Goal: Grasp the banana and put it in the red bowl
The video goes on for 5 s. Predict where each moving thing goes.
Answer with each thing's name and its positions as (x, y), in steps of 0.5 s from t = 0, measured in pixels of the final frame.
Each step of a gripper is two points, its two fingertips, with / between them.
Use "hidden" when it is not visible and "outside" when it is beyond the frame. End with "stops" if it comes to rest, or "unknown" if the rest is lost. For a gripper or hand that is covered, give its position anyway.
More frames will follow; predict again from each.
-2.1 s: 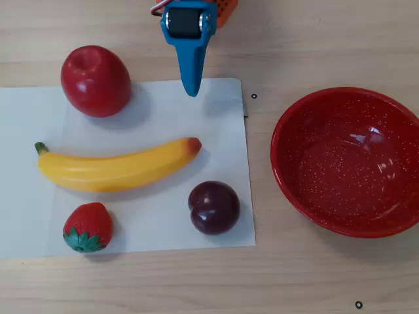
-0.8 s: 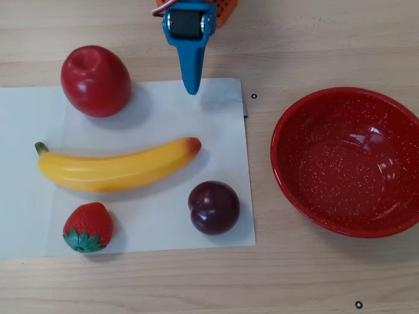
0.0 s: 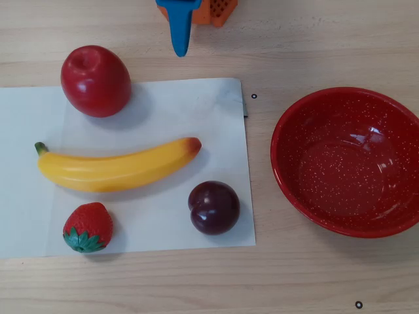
yellow banana: (118, 169) (118, 169) (118, 169) (118, 169) (118, 169) (118, 169) (118, 169) (118, 169) (119, 162) (121, 153) (113, 135)
blue robot gripper: (181, 56)/(181, 52) (155, 50)/(156, 48) (122, 84)/(127, 78) (121, 133)/(125, 102) (120, 183)/(122, 127) (120, 226)/(121, 147) (123, 246)/(124, 150) (126, 248)/(125, 149) (128, 223)/(125, 146) (130, 192)/(125, 142) (119, 167)/(117, 124)

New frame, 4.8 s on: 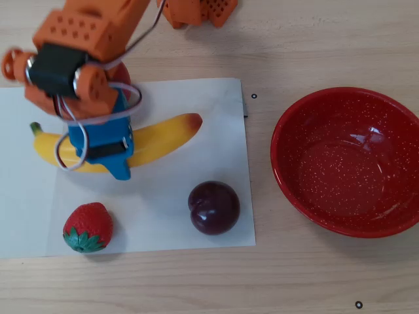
yellow banana: (116, 148) (120, 119) (177, 108) (262, 109) (347, 110) (329, 134) (347, 149) (363, 154) (365, 148) stops
blue robot gripper: (124, 179)/(120, 137) (126, 153)/(125, 108) (193, 143)/(185, 95) (287, 139)/(265, 95) (380, 134)/(346, 94) (370, 159)/(336, 117) (411, 147)/(350, 107) (335, 82)/(329, 77) (278, 31)/(276, 27) (227, 38)/(226, 35) (201, 68)/(201, 64)

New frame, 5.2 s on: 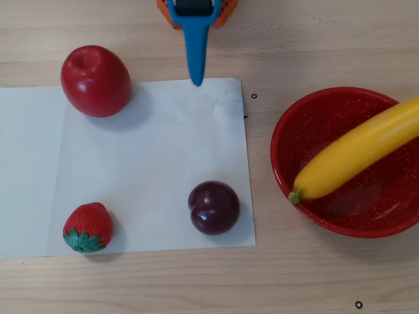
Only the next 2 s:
blue robot gripper: (198, 85)/(198, 81) (197, 90)/(197, 86) (197, 94)/(197, 90) (198, 97)/(198, 93) (200, 96)/(200, 92)

